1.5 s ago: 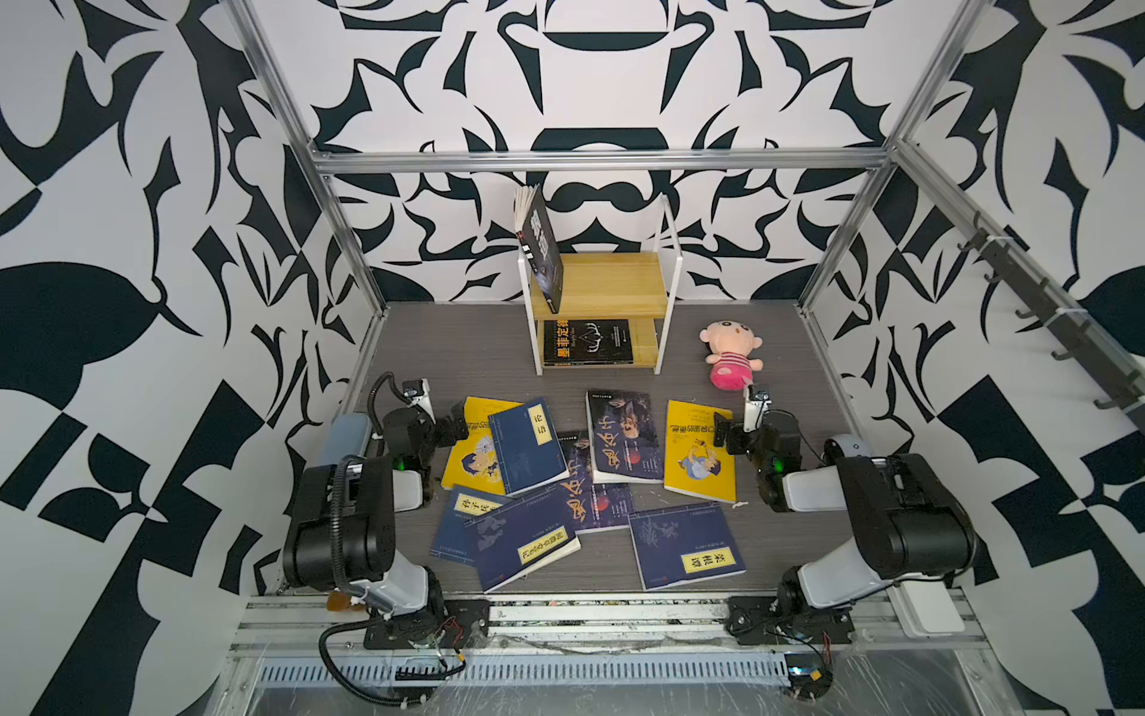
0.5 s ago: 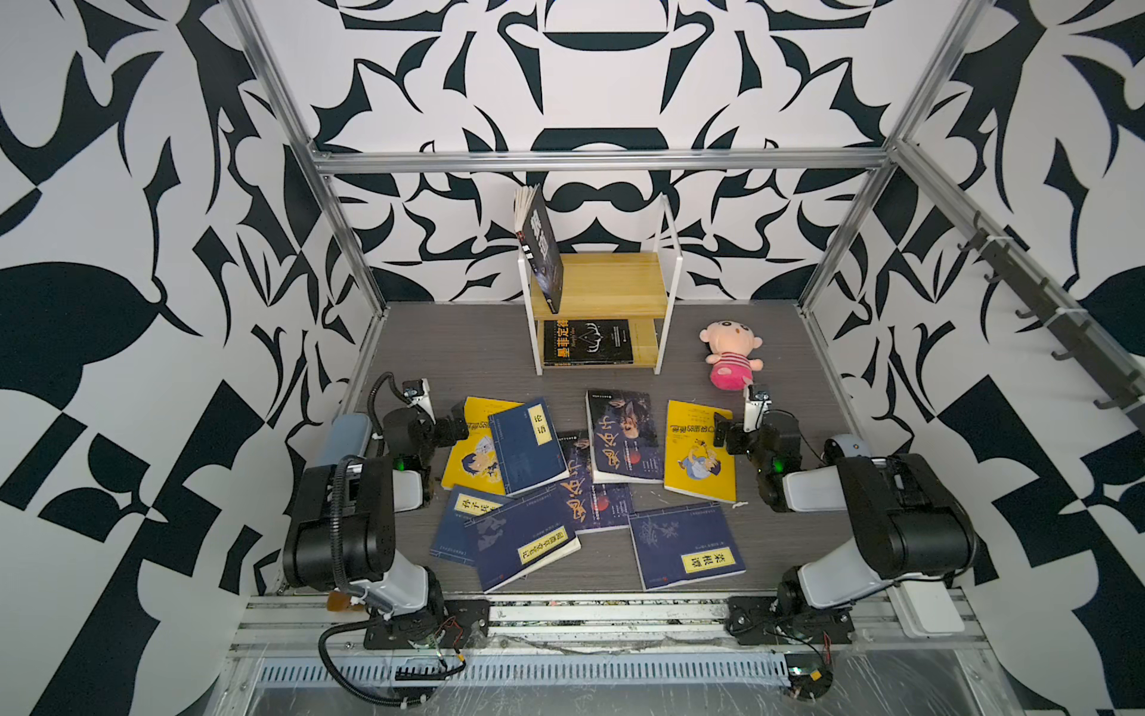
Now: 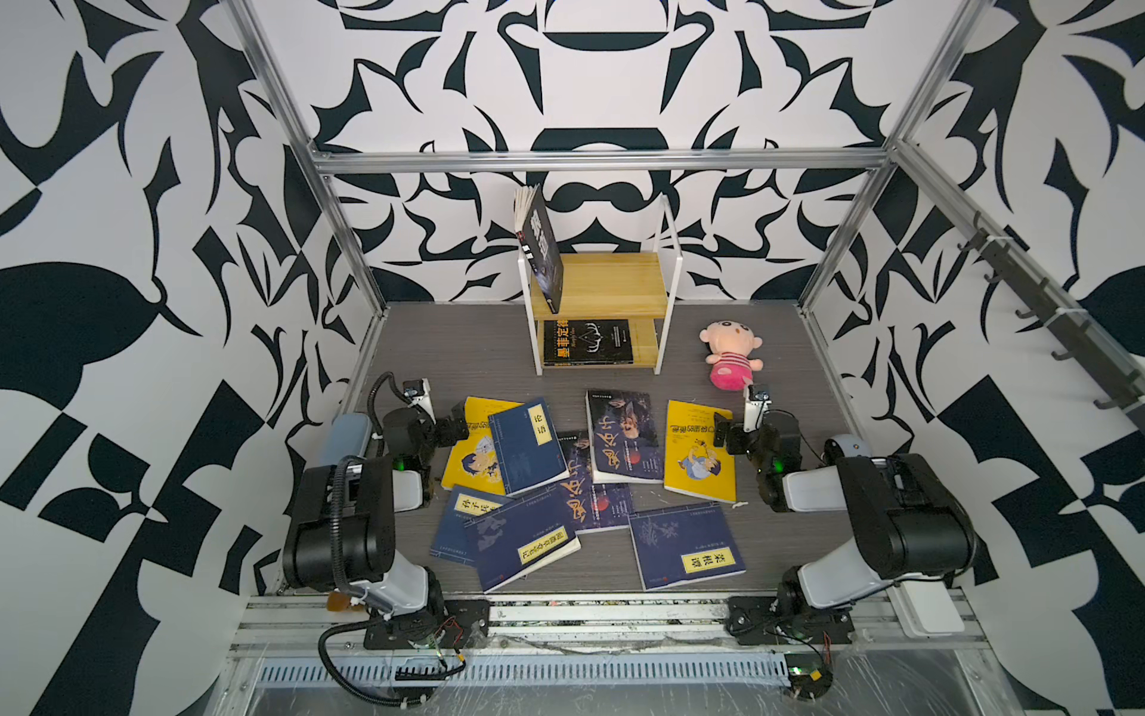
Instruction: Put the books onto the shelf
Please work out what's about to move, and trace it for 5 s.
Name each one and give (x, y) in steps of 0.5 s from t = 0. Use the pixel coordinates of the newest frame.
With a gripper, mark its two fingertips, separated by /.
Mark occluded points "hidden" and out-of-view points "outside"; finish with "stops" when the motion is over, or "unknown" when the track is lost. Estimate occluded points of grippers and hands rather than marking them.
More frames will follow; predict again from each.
purple illustrated book: (624, 435) (624, 435) (624, 435) (621, 434) (617, 434) (613, 432) (612, 428) (619, 425) (609, 411) (593, 400) (580, 391)
robot's left gripper: (419, 410)/(461, 404) (455, 337)/(496, 335) (534, 391)/(566, 371) (563, 416)/(590, 389) (569, 427)/(595, 403) (578, 423)/(595, 407) (586, 408)/(590, 403) (595, 397)/(599, 393) (584, 375)/(587, 371) (566, 358)/(568, 355) (557, 357)/(559, 354)
robot's right gripper: (717, 417)/(760, 415) (729, 377)/(773, 380) (662, 420)/(692, 427) (636, 430)/(661, 440) (632, 433)/(655, 444) (620, 430)/(642, 440) (620, 432)/(642, 441) (631, 418)/(656, 426) (674, 411)/(704, 390) (674, 420)/(695, 385) (626, 443)/(620, 419)

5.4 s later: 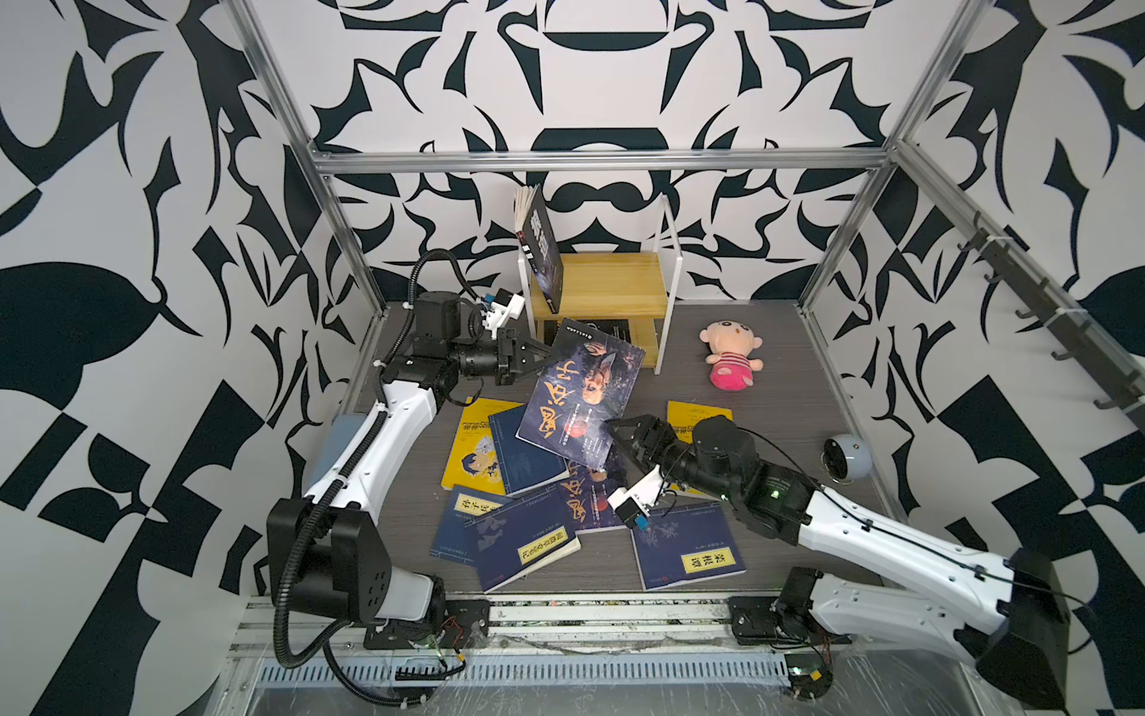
purple illustrated book: (581, 394) (587, 401) (594, 421) (603, 426) (601, 399) (620, 350) (628, 298) (610, 260) (591, 242) (576, 241) (560, 244)
robot's left gripper: (559, 359)/(561, 356) (567, 364)/(568, 362) (539, 358)/(550, 349) (471, 365)/(506, 356) (438, 381)/(478, 369) (440, 384)/(482, 376) (445, 384)/(486, 377) (449, 382)/(490, 377) stops
robot's right gripper: (619, 444)/(606, 427) (608, 429)/(600, 420) (610, 430)/(609, 428) (626, 431)/(626, 428) (628, 410)/(629, 408) (622, 379)/(623, 377) (639, 304)/(642, 304) (622, 259)/(625, 259) (595, 252)/(597, 252) (575, 256)/(577, 255) (559, 252)/(566, 250)

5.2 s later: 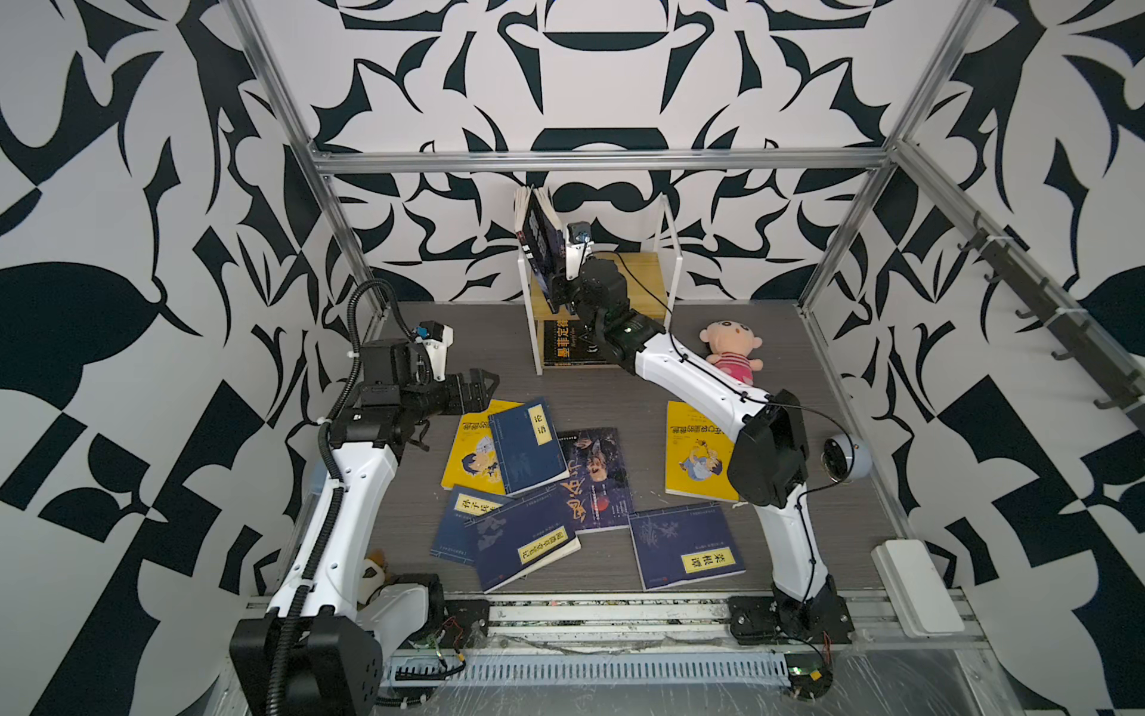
purple illustrated book: (553, 245) (551, 248) (553, 250) (552, 250) (551, 250) (550, 249) (557, 247) (587, 255) (630, 270) stops
robot's right gripper: (554, 256)/(562, 254) (546, 265)/(561, 261) (553, 288)/(571, 279) (573, 293)/(591, 287) (557, 326)/(570, 318) (558, 323)/(568, 317) (567, 311)/(579, 306) (583, 328)/(594, 322) (597, 324)/(612, 316) (636, 279)/(657, 274) (718, 260)/(732, 271)

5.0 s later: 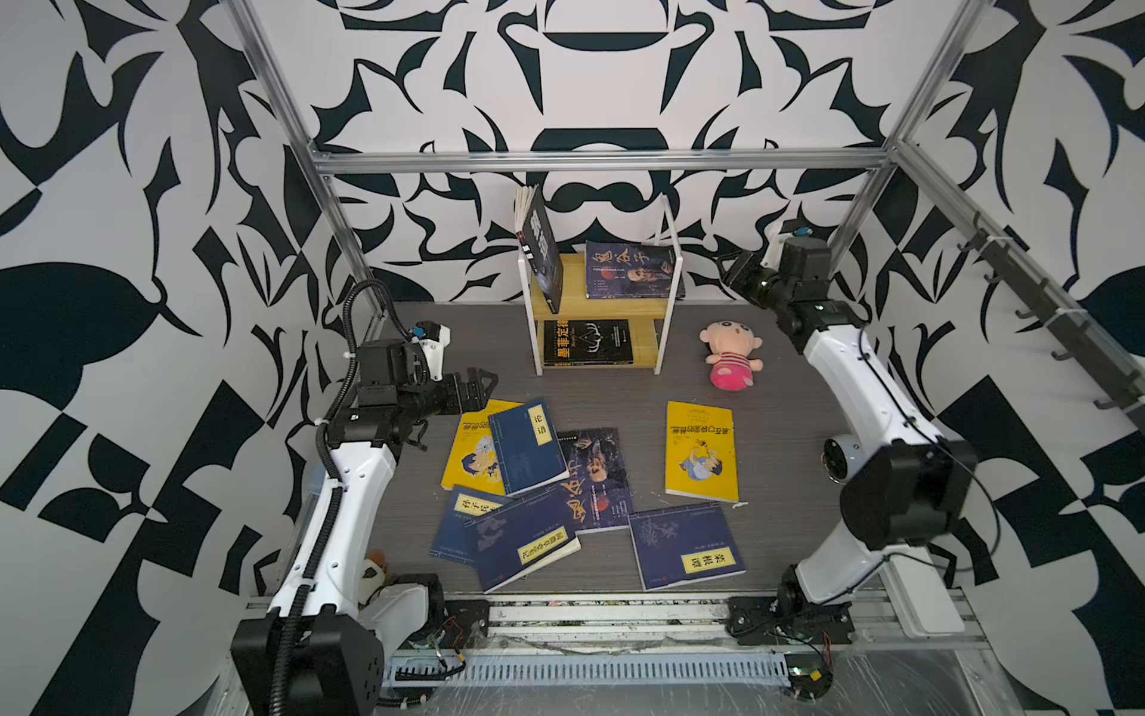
purple illustrated book: (630, 270) (630, 270) (630, 270) (631, 270) (631, 270) (672, 275) (737, 277) (758, 296) (737, 291) (698, 324) (653, 395)
robot's left gripper: (454, 381)/(496, 378) (453, 381)/(494, 378) (453, 381)/(494, 378) (454, 381)/(495, 378) (454, 381)/(495, 378) (457, 379)/(496, 375) (455, 324)/(492, 321) (492, 314)/(522, 308) (562, 304)/(578, 280) (598, 327)/(606, 294) (629, 363)/(641, 328)
robot's right gripper: (718, 260)/(732, 271) (681, 276)/(688, 291) (680, 254)/(684, 270) (676, 263)/(679, 279) (677, 276)/(677, 277) (719, 279)/(719, 280) (788, 285)/(788, 287) (819, 304)/(819, 306) (798, 302)/(798, 303) (739, 262)/(739, 263) (755, 280)/(756, 282)

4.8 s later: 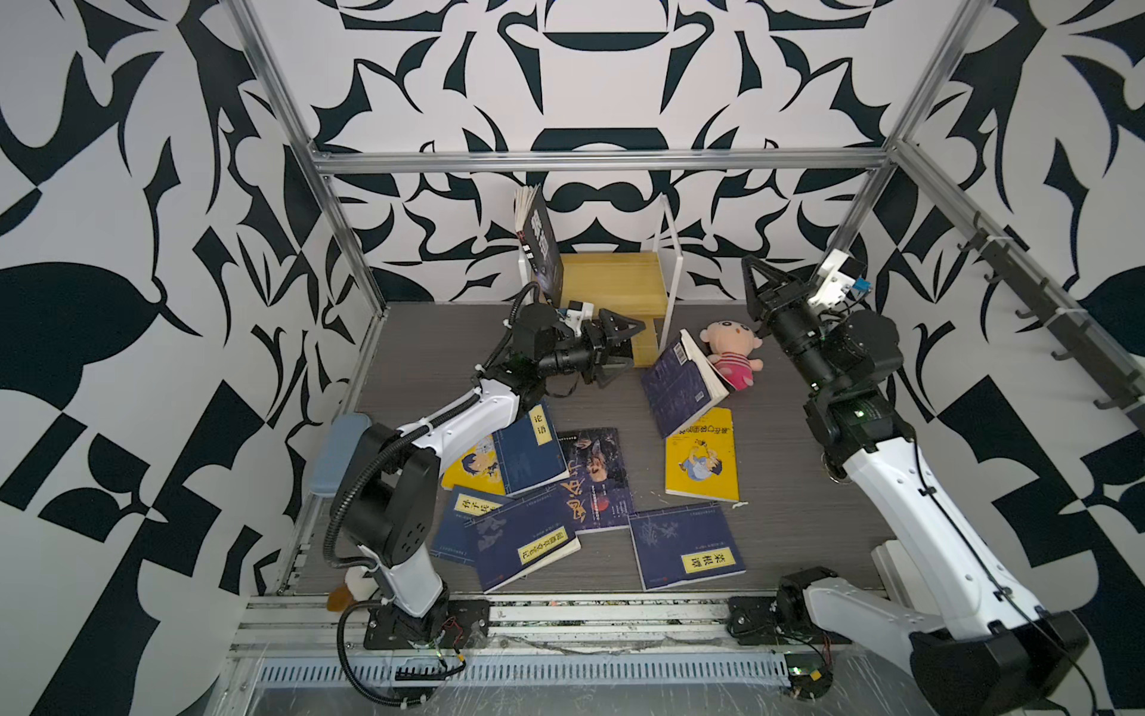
purple illustrated book: (683, 383) (607, 412) (603, 412) (599, 410) (604, 411) (608, 411) (610, 404) (610, 391) (598, 406) (583, 427) (570, 421)
robot's left gripper: (631, 359)/(642, 324) (606, 382)/(625, 351) (552, 426)/(577, 400) (546, 436)/(568, 413) (534, 427)/(559, 400) (526, 408)/(555, 384) (515, 360)/(550, 352) (508, 299)/(548, 321) (552, 328)/(567, 380) (574, 363)/(580, 409) (563, 382)/(566, 436)
robot's right gripper: (745, 259)/(745, 259) (735, 330)/(747, 341) (675, 407)/(693, 418) (634, 427)/(653, 451) (623, 417)/(627, 439) (630, 424)/(631, 427) (635, 428)/(635, 430) (634, 397)/(637, 397) (615, 409)/(617, 406) (596, 415)/(597, 411) (589, 400)/(590, 396)

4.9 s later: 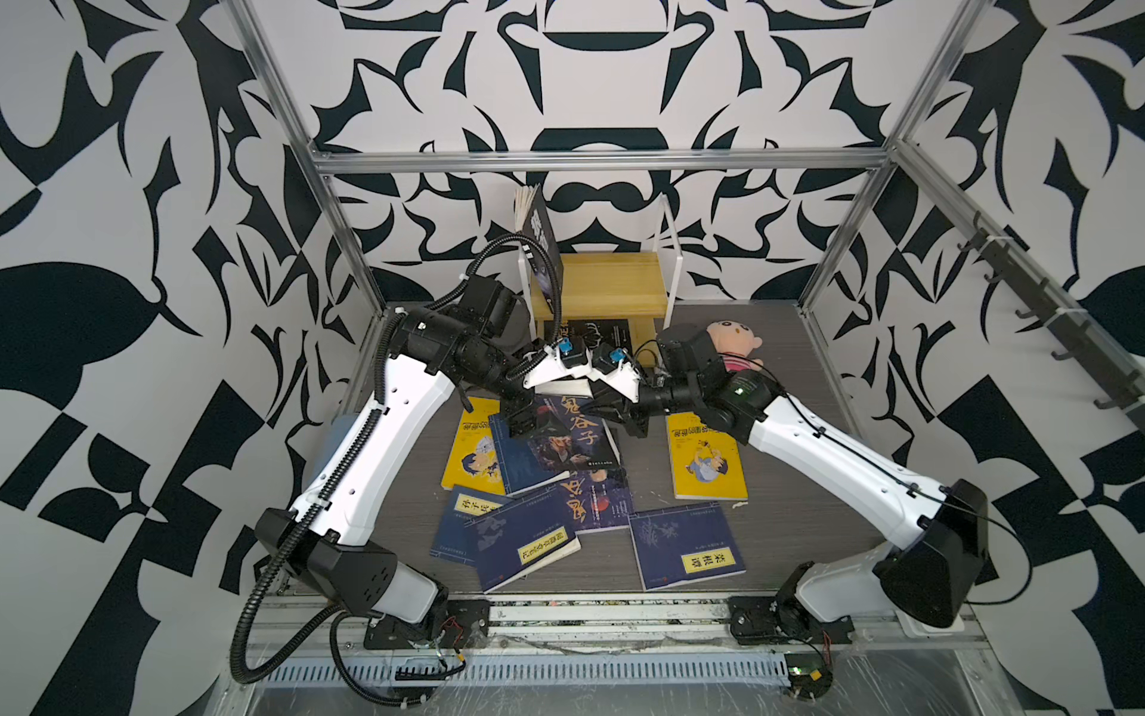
purple illustrated book: (571, 424) (567, 406) (573, 345) (576, 296) (576, 281) (580, 259) (586, 234) (574, 240) (564, 246) (559, 247) (553, 250)
robot's left gripper: (564, 380)/(568, 434) (558, 388)/(559, 393) (550, 338)/(555, 342) (548, 277)/(553, 274) (555, 275)/(560, 272) (493, 253)/(508, 239) (432, 292)/(455, 274) (431, 318)/(461, 299) stops
robot's right gripper: (584, 407)/(585, 403) (590, 387)/(591, 384) (578, 380)/(597, 348) (562, 357)/(585, 330) (573, 311)/(585, 300) (598, 291)/(600, 290) (600, 248)/(603, 248) (577, 254)/(580, 254) (561, 265)/(573, 263) (552, 269)/(569, 266) (544, 292)/(561, 284)

